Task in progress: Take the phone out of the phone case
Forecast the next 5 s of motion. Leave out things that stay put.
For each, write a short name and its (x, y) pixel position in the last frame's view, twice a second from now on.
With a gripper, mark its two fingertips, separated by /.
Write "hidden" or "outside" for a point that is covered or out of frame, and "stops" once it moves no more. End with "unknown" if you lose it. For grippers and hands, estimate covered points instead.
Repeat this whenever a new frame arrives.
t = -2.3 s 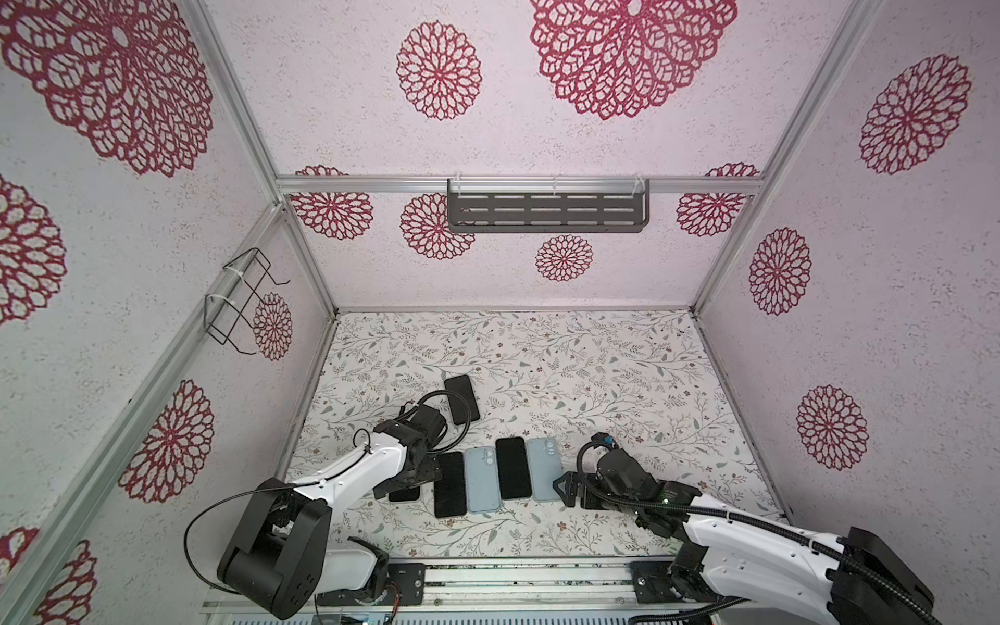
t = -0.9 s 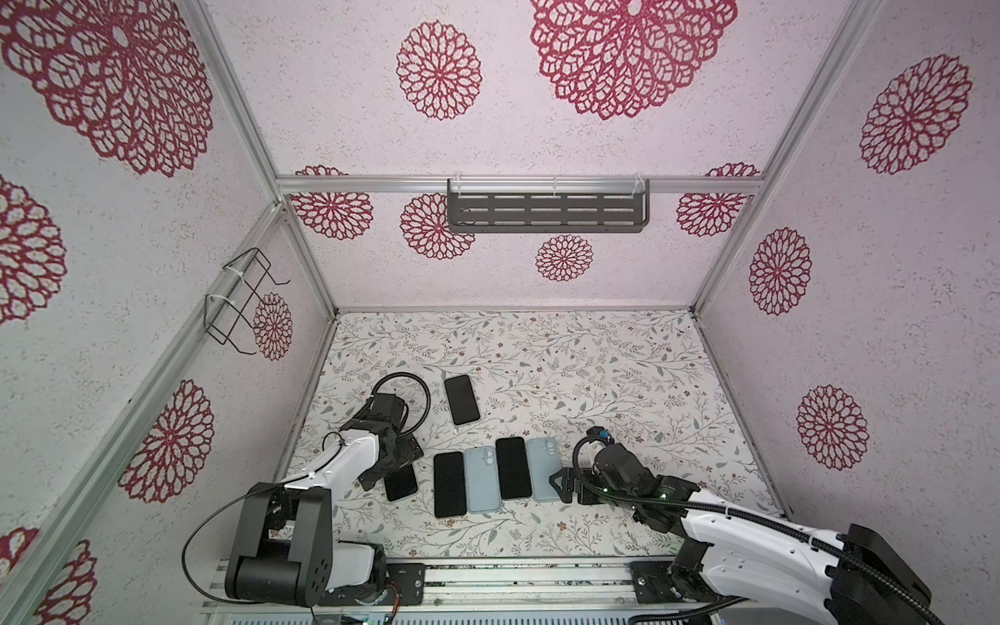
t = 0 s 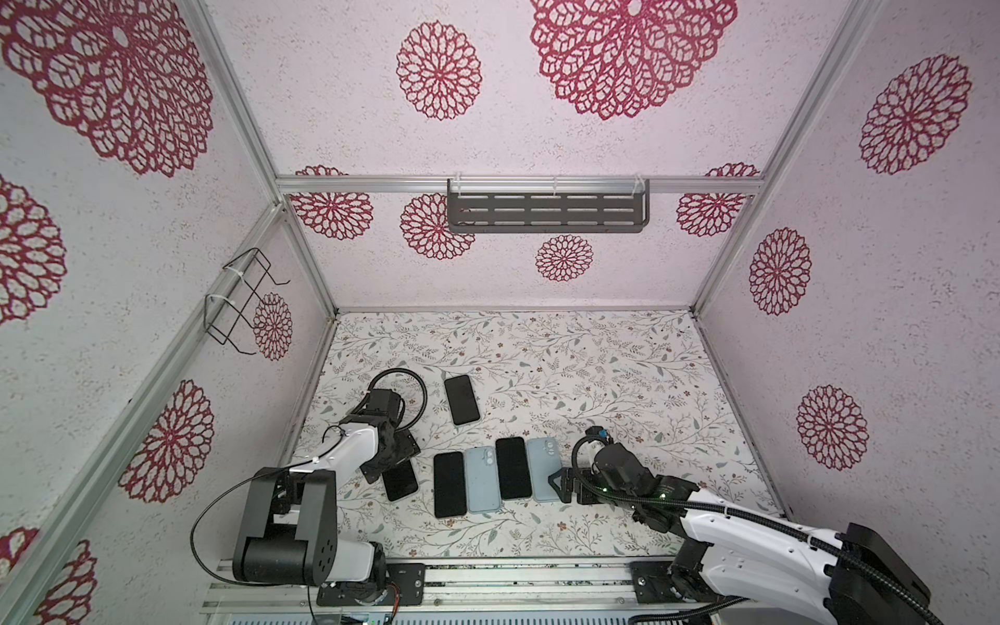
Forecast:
black phone in pale case: (397, 469) (398, 468) (401, 466) (403, 466) (403, 466) (404, 466) (407, 466) (415, 465) (423, 460) (446, 447) (518, 402)
robot's left gripper: (381, 473)/(411, 454) (383, 473)/(410, 454) (387, 474)/(412, 453) (383, 472)/(416, 448) (386, 467)/(422, 447) (390, 466)/(418, 451) (392, 471)/(418, 453) (401, 464)/(425, 444) (409, 462)/(431, 441) (418, 456)/(440, 435) (458, 408)/(488, 396)
robot's right gripper: (550, 480)/(582, 479) (534, 466)/(564, 465) (498, 456)/(526, 452) (486, 460)/(514, 454) (485, 460)/(513, 454) (485, 460)/(512, 454) (461, 461)/(489, 454) (437, 474)/(464, 466) (431, 471)/(449, 467) (439, 465)/(441, 465) (514, 431)/(516, 431)

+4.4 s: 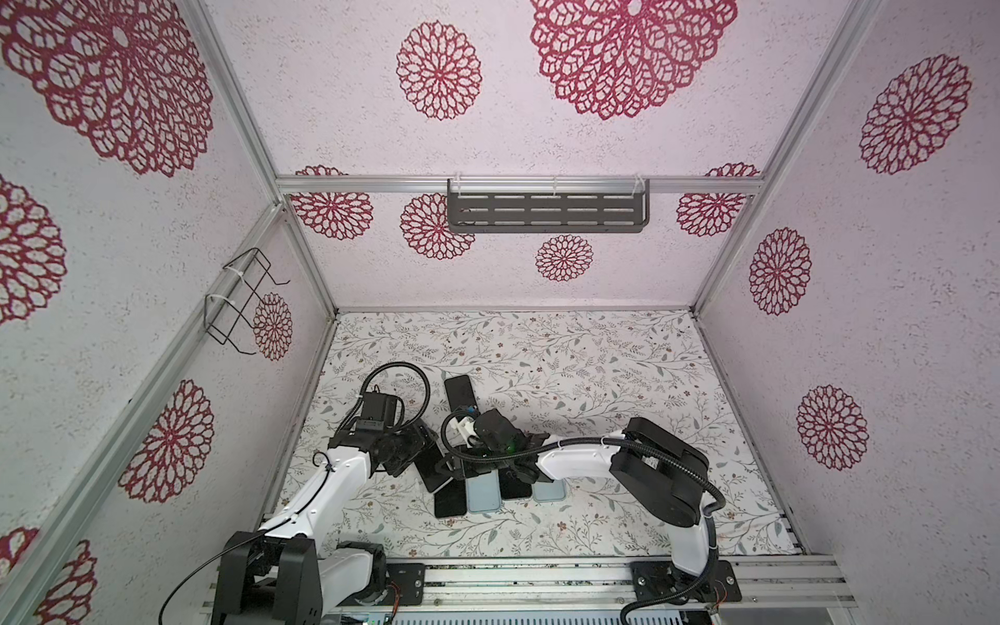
black phone in pale case: (427, 459) (499, 414) (551, 385) (553, 389) (551, 393) stops
robot's left gripper: (415, 459)/(437, 438) (442, 424)/(471, 405) (509, 392)/(537, 393) (529, 397)/(551, 405) (534, 401)/(545, 408) (536, 403)/(543, 408) stops
robot's right gripper: (436, 467)/(440, 467) (484, 458)/(486, 458) (568, 398)/(570, 397) (563, 409)/(564, 408) (563, 411)/(563, 410) (562, 416)/(562, 415) stops

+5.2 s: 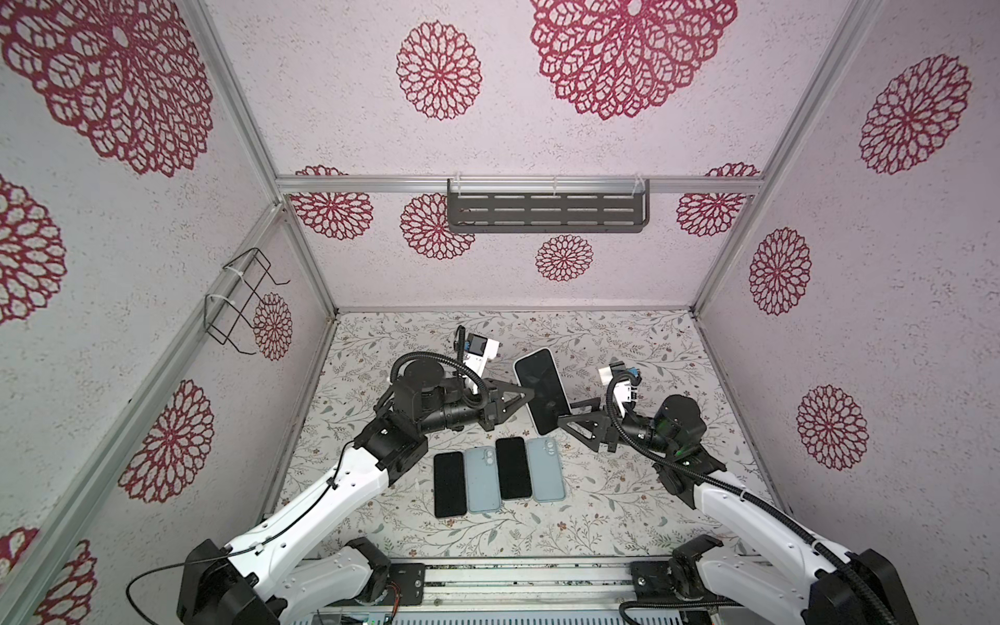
black phone in pale case: (544, 391) (523, 359) (523, 345) (523, 348) (523, 348) (522, 348) (520, 347) (524, 349) (529, 350) (550, 354) (546, 349)
robot's left gripper: (530, 392)/(532, 393) (513, 367)/(516, 367) (514, 356)/(517, 356) (515, 359)/(517, 359) (515, 360)/(517, 361) (512, 359)/(514, 359) (511, 359)/(513, 358) (513, 359)/(515, 358) (521, 360)/(523, 358) (541, 359)/(543, 357) (533, 358)/(535, 357)
robot's right gripper: (559, 421)/(560, 409) (567, 417)/(561, 404) (556, 405)/(551, 396) (557, 389)/(551, 382) (552, 380)/(549, 377) (551, 379)/(549, 378) (548, 382)/(546, 381) (548, 387)/(547, 386) (555, 392)/(555, 389) (565, 400)/(568, 394) (587, 403)/(586, 388)

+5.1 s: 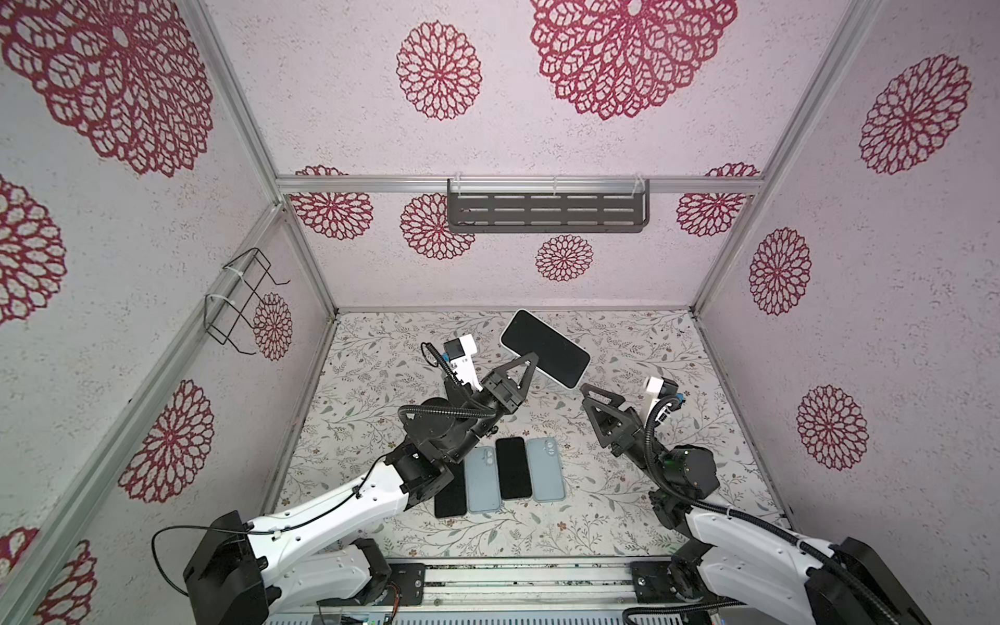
black phone in pale case: (545, 348) (546, 342) (548, 339) (549, 340) (550, 340) (559, 343) (572, 345) (558, 348) (557, 354) (563, 368) (561, 395)
robot's left gripper: (534, 357)/(536, 356) (537, 350)/(538, 349) (537, 351)/(538, 350) (536, 351)/(538, 350) (537, 351)/(538, 350) (547, 354)/(549, 352) (563, 349)/(564, 347) (540, 343)/(543, 342) (542, 359)/(545, 359) (548, 365)/(551, 368) (546, 391)/(548, 395)
robot's right gripper: (586, 400)/(583, 386) (581, 388)/(575, 377) (580, 380)/(574, 371) (575, 379)/(572, 374) (574, 378)/(573, 376) (581, 386)/(581, 383) (590, 386)/(590, 384) (599, 425)/(613, 399) (585, 410)/(586, 391) (593, 429)/(595, 398) (578, 438)/(581, 415)

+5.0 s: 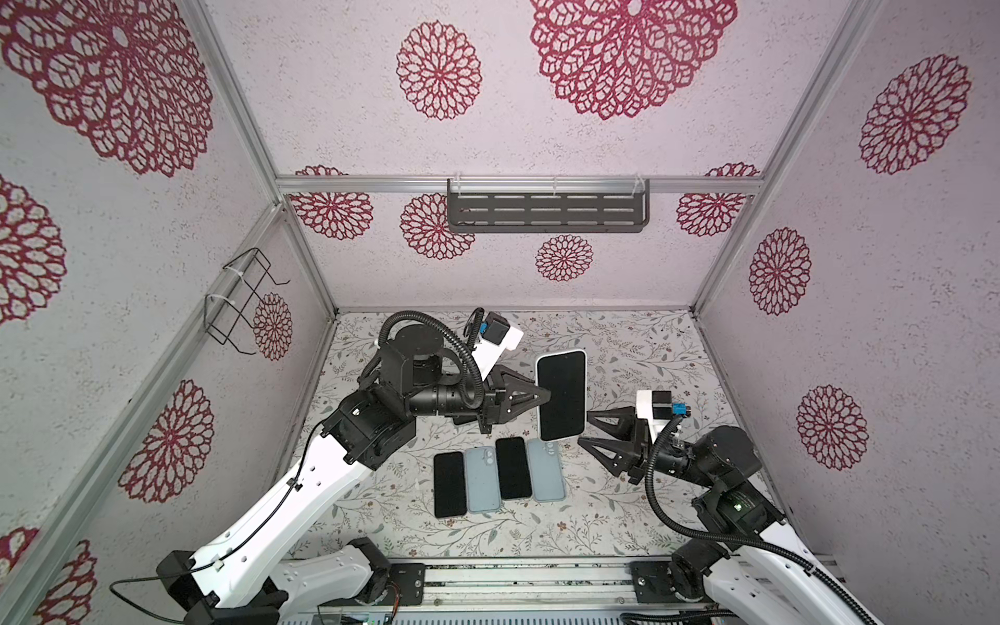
black phone in pale case: (561, 395) (561, 402) (559, 402) (561, 402) (562, 402) (565, 397) (570, 386) (573, 367) (569, 366) (564, 350) (562, 348)
robot's left gripper: (546, 391)/(548, 395) (546, 397)/(548, 402) (544, 397)/(546, 401) (545, 398)/(547, 402) (546, 395)/(548, 400) (547, 393)/(549, 398) (554, 373)/(556, 375) (559, 357)/(561, 357) (550, 355)/(552, 355) (544, 342)/(545, 342) (542, 340)/(542, 340)
robot's right gripper: (578, 438)/(581, 415) (573, 441)/(575, 425) (573, 449)/(576, 425) (574, 443)/(575, 426) (574, 443)/(575, 427) (575, 441)/(575, 434) (574, 433)/(574, 428) (578, 416)/(579, 415) (591, 428)/(601, 404) (593, 402)/(592, 384) (596, 400)/(592, 380)

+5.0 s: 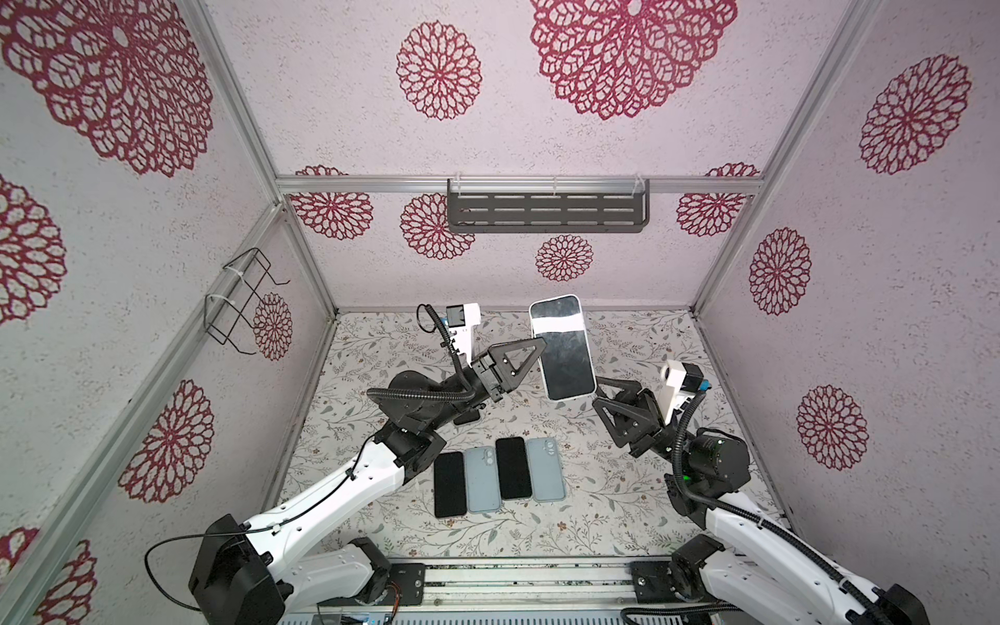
robot's left gripper: (542, 340)/(542, 340) (541, 340)/(541, 341) (542, 340)/(542, 341) (545, 332)/(545, 331) (557, 324)/(556, 321) stops
robot's right gripper: (596, 400)/(592, 380) (592, 396)/(588, 377) (590, 388)/(589, 381) (587, 386)/(586, 381) (580, 386)/(578, 382) (580, 393)/(578, 385) (588, 406)/(585, 381) (582, 403)/(578, 380) (576, 404)/(572, 383) stops

